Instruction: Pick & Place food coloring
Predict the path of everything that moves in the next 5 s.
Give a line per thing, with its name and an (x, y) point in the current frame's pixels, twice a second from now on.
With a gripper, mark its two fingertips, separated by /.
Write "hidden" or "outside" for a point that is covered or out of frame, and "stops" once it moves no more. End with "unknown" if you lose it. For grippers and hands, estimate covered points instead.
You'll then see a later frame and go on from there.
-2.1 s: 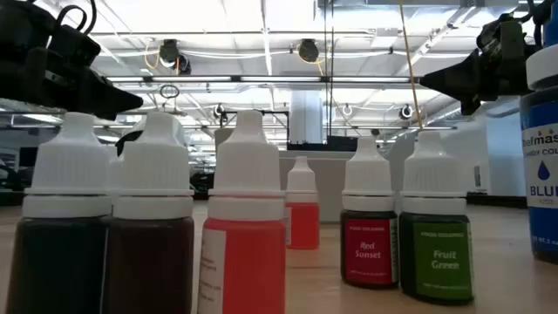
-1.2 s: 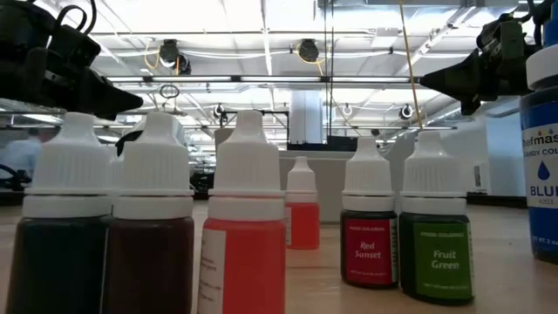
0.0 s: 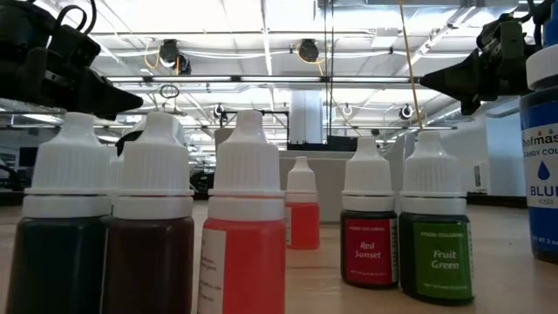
robot's left gripper: (145, 103)/(144, 103) (145, 103)/(144, 103) (145, 103)/(144, 103) (145, 103)/(144, 103) (145, 103)/(144, 103) (145, 103)/(144, 103) (145, 103)/(144, 103) (145, 103)/(144, 102) (149, 96)/(148, 95) (152, 101)/(152, 101) (151, 112)/(151, 112)
robot's right gripper: (423, 97)/(423, 97) (423, 97)/(423, 97) (423, 97)/(423, 97) (423, 97)/(423, 97) (423, 97)/(423, 97) (423, 97)/(423, 97) (423, 97)/(423, 97) (423, 97)/(423, 97) (423, 96)/(423, 96) (435, 12)/(435, 12) outside

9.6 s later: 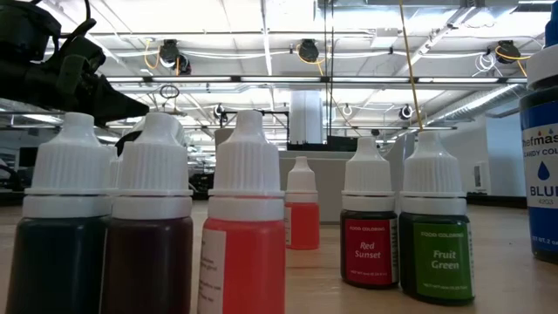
purple food coloring bottle: hidden hidden hidden hidden hidden hidden (271, 1) (255, 33) (241, 74) (246, 99) (253, 116)
robot's right gripper: outside outside outside outside outside outside outside outside/(265, 2) (242, 59)/(248, 63) (248, 75)/(255, 78) (257, 89)/(265, 94)

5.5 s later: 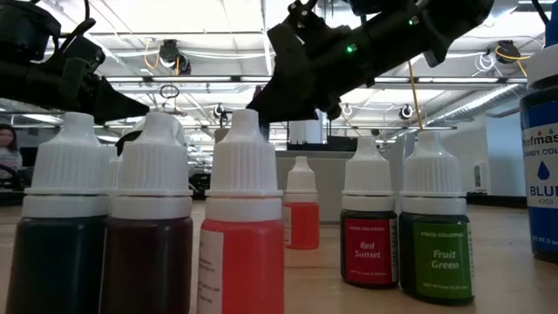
robot's right gripper: (254, 108)/(262, 112) (253, 133)/(261, 135) (247, 139)/(255, 141) (247, 142)/(254, 143) (243, 140)/(255, 143) (241, 126)/(254, 130) (241, 94)/(254, 99) (248, 97)/(260, 103) (244, 116)/(257, 121) (246, 123)/(258, 126) (243, 124)/(254, 127)

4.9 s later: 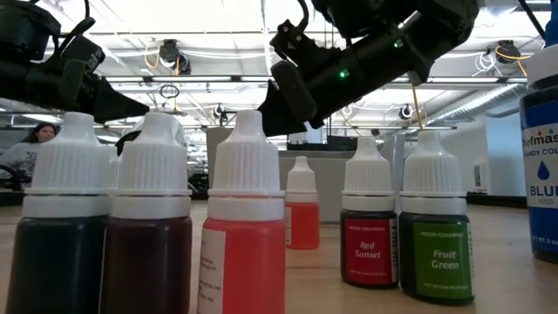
robot's left gripper: (152, 112)/(151, 112) (152, 112)/(151, 112) (152, 112)/(151, 112) (152, 112)/(151, 112) (152, 112)/(151, 112) (152, 113)/(151, 112) (151, 113)/(151, 112) (152, 113)/(152, 112) (157, 45)/(157, 43) outside outside
robot's right gripper: (245, 125)/(256, 127) (242, 121)/(247, 123) (237, 111)/(242, 114) (238, 122)/(243, 125) (232, 113)/(242, 118) (258, 72)/(266, 82) (360, 39)/(360, 44) (397, 72)/(397, 72) (398, 79)/(398, 79) (400, 76)/(400, 76) (401, 82)/(401, 82)

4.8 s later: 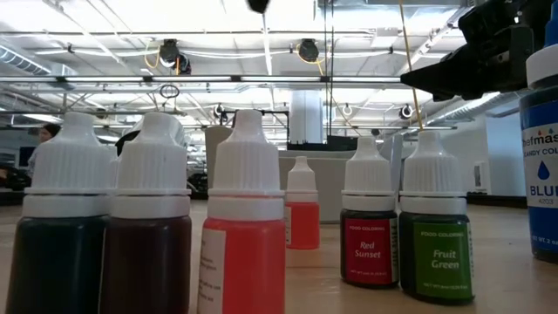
robot's left gripper: outside outside (518, 2)/outside (556, 1)/outside (531, 57)/outside (538, 69)/outside outside (173, 52)/(167, 47) outside (116, 17)/(116, 17) (139, 44)/(135, 42)
robot's right gripper: (400, 76)/(400, 76) (401, 88)/(401, 88) (401, 84)/(401, 84) (400, 81)/(400, 81) (400, 82)/(400, 82) (400, 82)/(400, 82) (401, 83)/(401, 83) (401, 83)/(401, 83) (401, 78)/(401, 78) (409, 64)/(409, 64) (422, 32)/(422, 32)

